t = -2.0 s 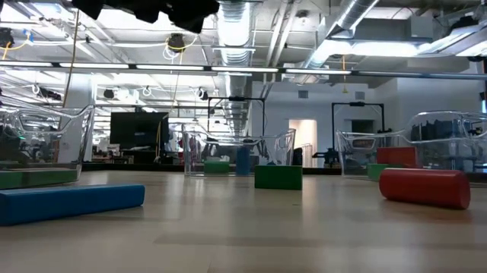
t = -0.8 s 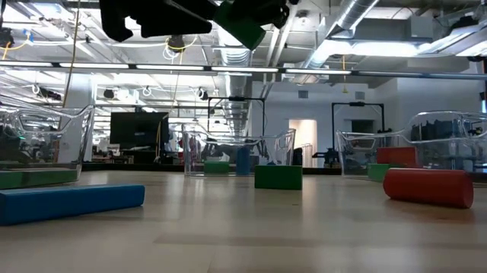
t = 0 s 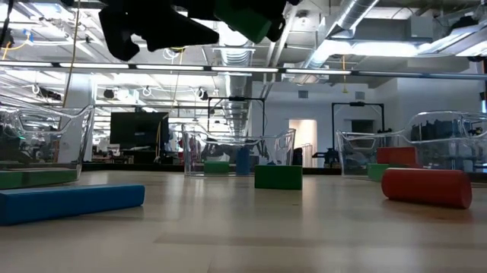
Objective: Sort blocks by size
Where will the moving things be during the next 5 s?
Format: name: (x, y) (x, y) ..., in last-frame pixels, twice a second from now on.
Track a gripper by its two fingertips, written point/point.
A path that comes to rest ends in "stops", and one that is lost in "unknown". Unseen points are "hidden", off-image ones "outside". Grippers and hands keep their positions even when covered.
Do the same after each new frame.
green cylinder block: (243, 17) (243, 27) (241, 35) (236, 30) (233, 25) (233, 25) (230, 41) (227, 46) (223, 53) (218, 86) (217, 115)
robot's left gripper: (235, 20)/(219, 40) (238, 13)/(224, 33) (234, 18)/(219, 34) (232, 18)/(215, 34) (232, 17)/(219, 29) (229, 19)/(218, 30) (227, 34)/(215, 44) (223, 33)/(215, 42) (222, 48)/(220, 52) (215, 90)/(216, 91) (219, 125)/(220, 126)
robot's right gripper: (230, 4)/(228, 25) (232, 19)/(230, 39) (230, 28)/(228, 47) (224, 17)/(222, 38) (220, 12)/(218, 34) (220, 12)/(219, 35) (243, 43)/(241, 61) (275, 55)/(274, 68) (304, 66)/(299, 78) (339, 97)/(330, 104) (341, 96)/(332, 103)

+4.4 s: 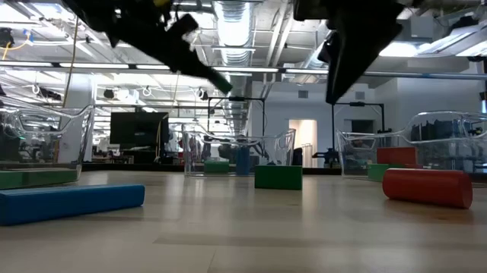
green cylinder block: (218, 80) (217, 109) (216, 139) (215, 168) stops
red cylinder block: (428, 188) (428, 188) (428, 188) (428, 188) (428, 188) (428, 188) (432, 187) (431, 186) (425, 186) (376, 153) (314, 96)
robot's left gripper: (216, 77)/(217, 78) (219, 121)/(221, 121) (221, 119)/(223, 121) (226, 90)/(224, 89) (218, 82)/(208, 79) (213, 99)/(200, 96) (207, 109)/(191, 106) (208, 104)/(192, 100) (210, 102)/(194, 98) (211, 101)/(195, 98) (224, 78)/(208, 74)
robot's right gripper: (336, 94)/(328, 103) (341, 96)/(332, 104) (350, 93)/(340, 100) (369, 106)/(359, 111) (400, 144)/(388, 147) (421, 149)/(411, 154) (425, 193)/(416, 189) (425, 202)/(417, 196) (411, 200)/(403, 196) (377, 183)/(371, 183) (294, 93)/(293, 102)

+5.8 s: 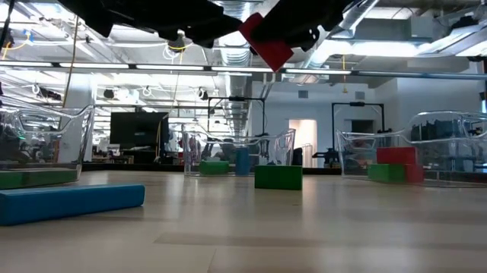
red cylinder block: (266, 42) (260, 36) (255, 30) (253, 28) (253, 27) (253, 26) (253, 28) (243, 45) (235, 59) (222, 93) (213, 116)
robot's left gripper: (238, 25)/(220, 15) (237, 16)/(217, 8) (241, 12)/(224, 12) (240, 12)/(219, 13) (254, 20)/(232, 24) (253, 15)/(235, 19) (250, 16)/(236, 21) (244, 32)/(230, 37) (237, 49)/(227, 54) (223, 86)/(223, 89) (211, 111)/(212, 111)
robot's right gripper: (252, 39)/(251, 50) (243, 30)/(244, 43) (239, 25)/(239, 41) (235, 23)/(234, 42) (235, 19)/(232, 40) (236, 20)/(233, 40) (238, 21)/(235, 41) (249, 34)/(244, 59) (271, 74)/(269, 89) (299, 89)/(297, 102) (313, 115)/(310, 122)

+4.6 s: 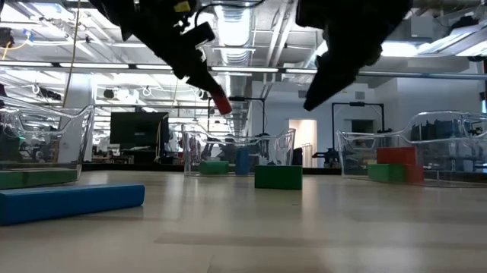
red cylinder block: (220, 100) (211, 120) (209, 121) (209, 130) (208, 168) stops
green arch block: (279, 177) (279, 177) (279, 177) (279, 177) (279, 177) (279, 177) (280, 177) (282, 177) (283, 177) (291, 177) (293, 177)
robot's left gripper: (221, 91)/(221, 92) (212, 112)/(213, 113) (211, 113)/(212, 113) (211, 112)/(212, 113) (226, 99)/(226, 98) (250, 90)/(240, 91) (262, 138)/(251, 142) (270, 158)/(263, 162) (274, 157)/(266, 163) (275, 171)/(267, 177) (279, 168)/(273, 172)
robot's right gripper: (308, 98)/(305, 108) (313, 117)/(311, 124) (311, 116)/(309, 123) (311, 116)/(309, 123) (316, 119)/(313, 125) (332, 132)/(329, 134) (339, 132)/(335, 135) stops

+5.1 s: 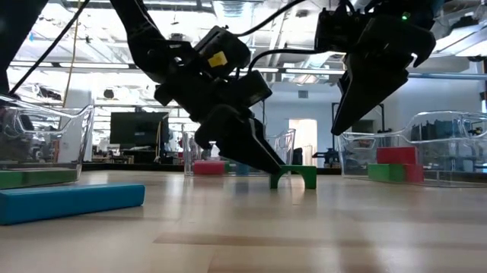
green arch block: (293, 177) (291, 175) (286, 154) (272, 96) hidden hidden hidden hidden (225, 0) stops
robot's left gripper: (280, 167)/(275, 171) (275, 171)/(273, 174) (273, 152)/(270, 154) (256, 77)/(252, 75) (231, 7)/(225, 2) outside outside outside outside (237, 1)/outside (238, 5)/(233, 0)
robot's right gripper: (337, 130)/(333, 133) (336, 130)/(333, 133) (333, 130)/(330, 132) (309, 69)/(310, 76) (288, 21)/(290, 34) outside/(269, 5) outside outside outside outside outside

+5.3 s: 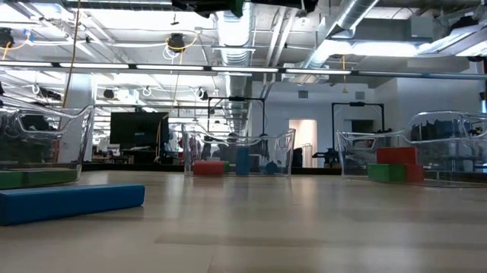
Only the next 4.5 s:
green arch block: (224, 2) (224, 2) (237, 12) (291, 51) (345, 88) (374, 107) (384, 118) (395, 134) (405, 147) (416, 158)
robot's left gripper: (238, 4)/outside (237, 6)/(232, 1) (232, 9)/(224, 3) (196, 31)/(184, 22) (159, 59)/(134, 44) (143, 72)/(111, 55) (155, 84)/(123, 72) (146, 125)/(101, 123) (151, 144)/(96, 146) (136, 142)/(76, 141)
robot's right gripper: outside outside outside/(257, 6) (295, 44)/(301, 46) (352, 86)/(360, 84) (373, 102)/(383, 99) (384, 119)/(395, 115) (395, 139)/(406, 134) (397, 145)/(408, 139) (394, 145)/(409, 138)

